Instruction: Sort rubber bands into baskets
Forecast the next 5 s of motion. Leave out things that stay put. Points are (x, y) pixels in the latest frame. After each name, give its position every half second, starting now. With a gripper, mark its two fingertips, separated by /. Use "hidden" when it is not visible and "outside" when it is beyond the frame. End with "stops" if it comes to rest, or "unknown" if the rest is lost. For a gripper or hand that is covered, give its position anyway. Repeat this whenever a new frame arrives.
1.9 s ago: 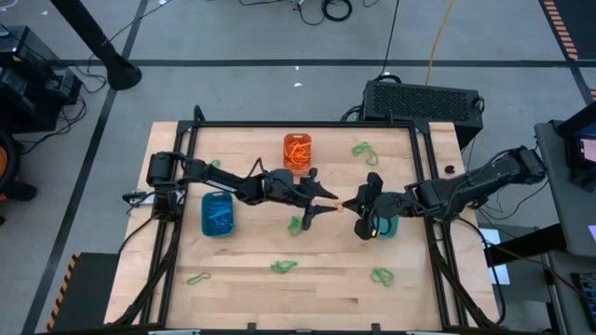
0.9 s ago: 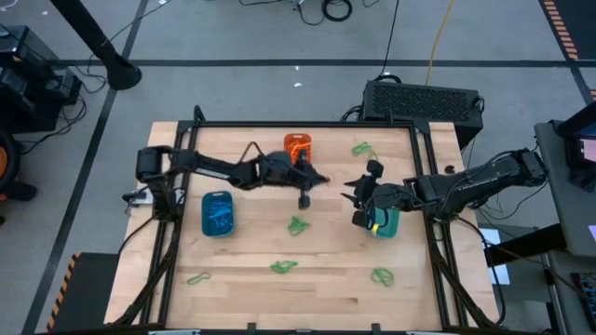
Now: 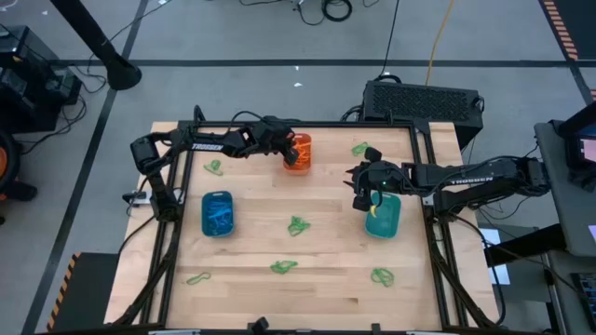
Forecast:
robot's left gripper: (295, 142)/(295, 143) (292, 146)/(295, 149) (306, 155)/(308, 160) (306, 207)/(305, 213) (299, 214)/(299, 219) (297, 214)/(297, 219) (297, 215)/(297, 216) (301, 204)/(301, 205) (296, 212)/(295, 214) (292, 210)/(292, 218) (289, 209)/(288, 217)

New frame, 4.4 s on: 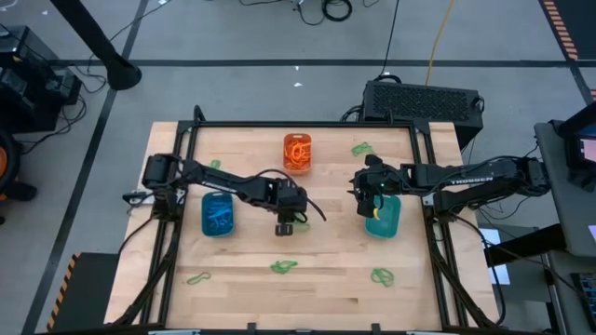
green rubber band: (297, 223) hidden hidden hidden hidden (362, 215) (378, 214) stops
robot's left gripper: (295, 207)/(294, 215) (288, 212)/(288, 219) (295, 212)/(293, 220) (297, 215)/(296, 215) (326, 213)/(326, 213) (367, 216)/(367, 216) (382, 212)/(382, 212) (382, 210)/(381, 215) (360, 203)/(359, 211) (287, 177)/(287, 184) (226, 160)/(228, 166)
robot's right gripper: (348, 191)/(349, 183) (348, 191)/(349, 183) (347, 191)/(349, 183) (347, 191)/(349, 183) (354, 191)/(356, 182) (375, 198)/(377, 190) (391, 191)/(395, 184) (391, 191)/(395, 184) (390, 190)/(395, 184) (386, 190)/(390, 182) (383, 186)/(387, 179)

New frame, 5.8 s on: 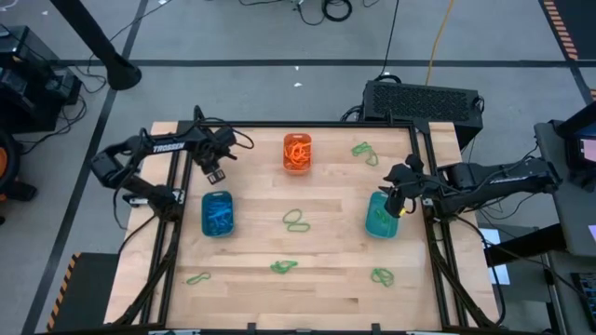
green rubber band: hidden (213, 171) (214, 174) (219, 178) (218, 177) (218, 177) (219, 176) (238, 179) (301, 196) (349, 211) (361, 213)
robot's left gripper: (205, 162)/(208, 167) (205, 165)/(207, 169) (210, 162)/(210, 162) (246, 170)/(246, 170) (229, 168)/(231, 171) (223, 165)/(228, 173) (226, 169)/(229, 175) (245, 169)/(245, 169) (304, 189)/(304, 189) (351, 207)/(351, 207) (383, 211)/(383, 211)

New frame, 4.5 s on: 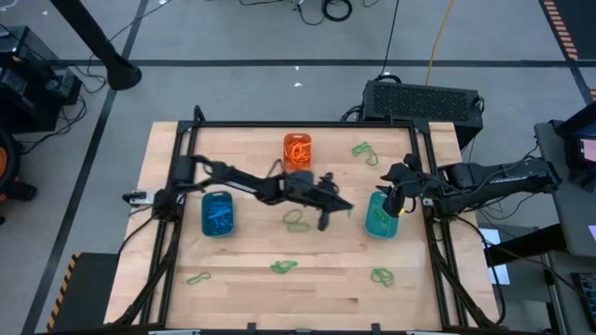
green rubber band: (349, 211) (361, 213) (374, 215) stops
robot's left gripper: (351, 207)/(351, 207) (383, 211)/(383, 211) (381, 212)/(381, 215) (367, 209)/(366, 214) (350, 172)/(350, 177) (360, 149)/(362, 154) (362, 144)/(364, 148) (303, 120)/(305, 125) (299, 148)/(301, 154) (306, 157)/(307, 162) (306, 158)/(307, 164)
robot's right gripper: (377, 186)/(380, 179) (377, 187)/(381, 179) (377, 187)/(381, 179) (377, 187)/(381, 179) (377, 187)/(380, 179) (377, 184)/(381, 176) (381, 178)/(386, 171) (385, 162)/(392, 157) (375, 158)/(382, 154) (370, 159)/(376, 155) (374, 158)/(374, 158)

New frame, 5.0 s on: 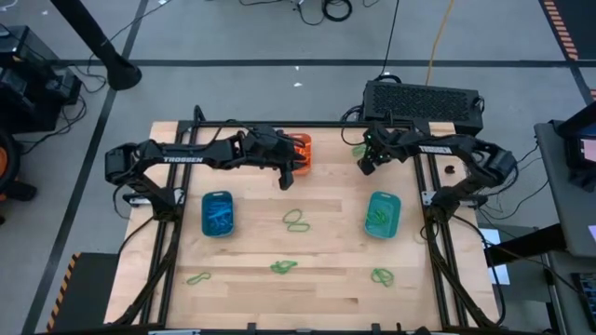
green rubber band: hidden (355, 160) (345, 176) (339, 185) (339, 185) (337, 186) (347, 195) (366, 209) (372, 212) (379, 214) (383, 216)
robot's left gripper: (306, 158)/(307, 164) (320, 174)/(321, 179) (336, 176)/(337, 180) (336, 180)/(337, 184) (336, 181)/(337, 185) (336, 183)/(336, 183) (337, 187)/(337, 187) (362, 203)/(362, 203) (384, 208)/(384, 208) (379, 206)/(379, 211) (350, 203)/(349, 212)
robot's right gripper: (374, 158)/(374, 158) (356, 158)/(356, 158) (343, 180)/(343, 180) (340, 181)/(340, 181) (340, 181)/(340, 181) (340, 184)/(341, 183) (351, 187)/(353, 181) (369, 169)/(373, 163) stops

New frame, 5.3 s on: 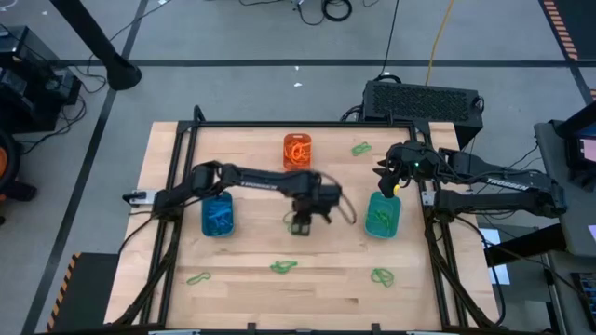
green rubber band: (280, 268) (280, 268) hidden hidden hidden hidden (360, 207) (374, 211) (384, 216) stops
robot's left gripper: (305, 210)/(304, 220) (286, 230)/(285, 240) (292, 252)/(290, 263) (292, 260)/(290, 270) (292, 259)/(292, 260) (308, 253)/(308, 253) (341, 225)/(341, 225) (372, 206)/(372, 206) (388, 200)/(388, 200) (387, 202)/(388, 204) (381, 203)/(382, 209)
robot's right gripper: (374, 170)/(377, 164) (372, 170)/(376, 164) (366, 180)/(369, 174) (365, 182)/(368, 176) (365, 182)/(368, 175) (365, 182)/(368, 175) (366, 182)/(368, 176) (368, 177)/(371, 170) stops

